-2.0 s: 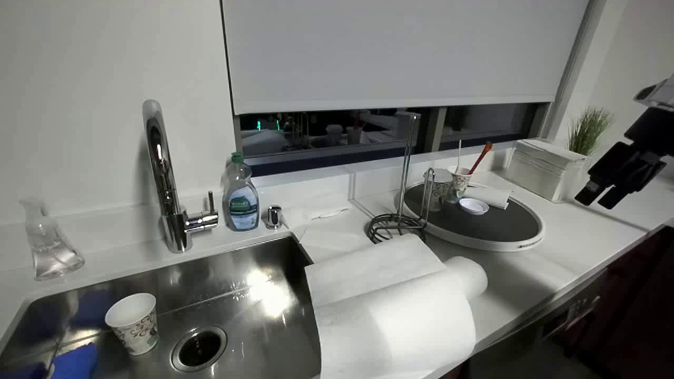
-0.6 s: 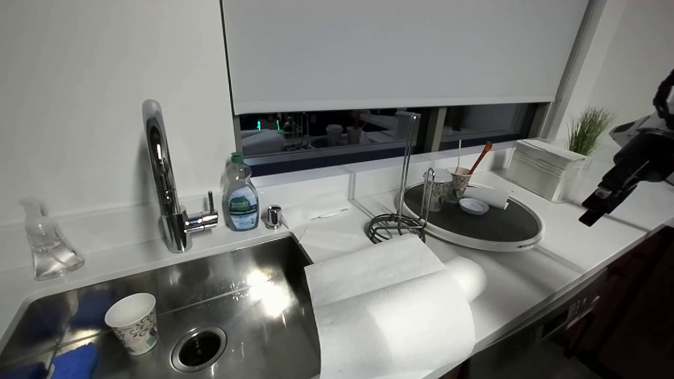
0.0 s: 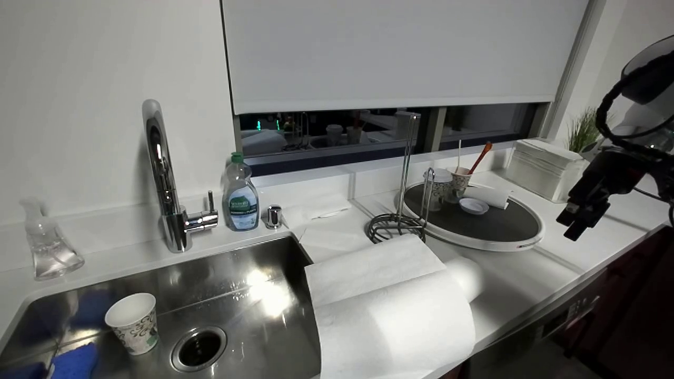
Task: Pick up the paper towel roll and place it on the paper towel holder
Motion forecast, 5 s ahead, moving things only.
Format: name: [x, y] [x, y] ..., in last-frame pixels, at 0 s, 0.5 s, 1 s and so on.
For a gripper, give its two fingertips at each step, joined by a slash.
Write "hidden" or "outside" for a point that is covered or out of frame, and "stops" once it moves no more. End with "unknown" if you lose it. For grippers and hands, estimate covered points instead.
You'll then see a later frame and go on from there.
white paper towel roll: [396, 311] [396, 311] [396, 311] [396, 311] [396, 311] [396, 311] [396, 311] [396, 311] [397, 311] [417, 310] [448, 284]
gripper: [568, 239]/[562, 226] [536, 263]/[535, 249] [520, 274]/[521, 261] [504, 272]/[508, 256] [494, 266]/[498, 250] [481, 268]/[485, 250] [475, 272]/[478, 253] [470, 275]/[470, 257] [464, 274]/[463, 266] [468, 267]/[468, 263] [511, 218]/[512, 216]

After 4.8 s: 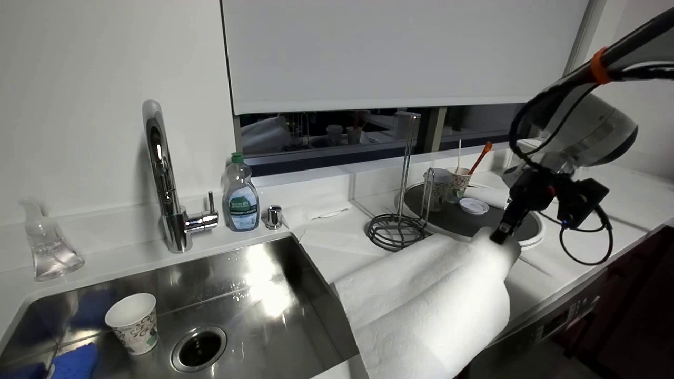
white paper towel roll: [434, 305] [468, 252] [498, 198] [502, 186] [535, 131] [529, 111] [524, 92] [515, 75] [480, 87] [469, 93] [460, 102]
gripper: [495, 246]/[496, 243] [527, 175]/[529, 173] [552, 127]/[555, 125] [561, 117]/[564, 115] [591, 45]/[594, 45] outside outside outside outside outside outside

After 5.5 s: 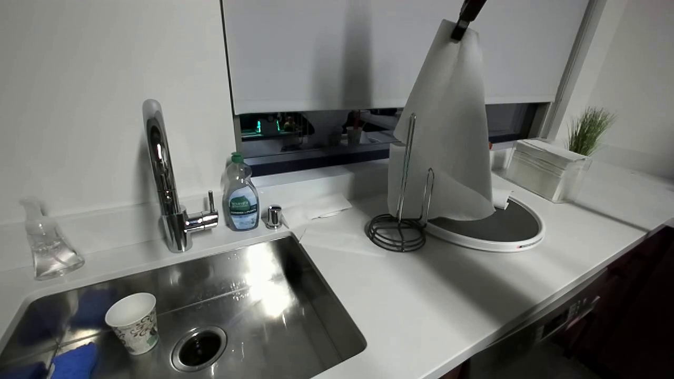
white paper towel roll: [442, 124] [452, 116] [470, 107] [476, 105] [476, 105] [476, 105] [474, 104] [471, 101] [468, 99] [464, 93] [457, 98]
gripper: [457, 39]/[457, 40] [468, 27]/[469, 28] outside [503, 2]/[507, 2] [503, 1]/[507, 1] [503, 1]/[507, 1] [503, 1]/[507, 1] [503, 1]/[507, 1] outside outside outside

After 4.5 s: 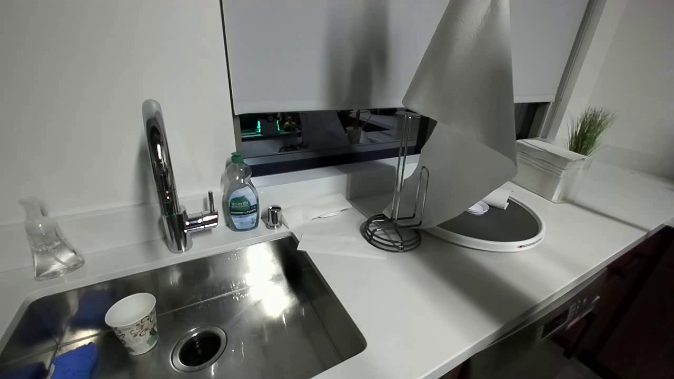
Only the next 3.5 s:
white paper towel roll: [463, 93] [456, 99] [448, 111] [440, 127] [431, 148] [418, 166] [406, 184] [399, 194]
metal paper towel holder: [397, 200] [397, 200] [398, 200] [398, 200] [396, 202] [391, 203] [387, 205] [384, 206]
gripper: outside outside [461, 19]/[464, 20] [449, 49]/[452, 50] [429, 73]/[432, 73] [417, 94]/[423, 94] [419, 76]/[438, 76] [438, 47]/[460, 44]

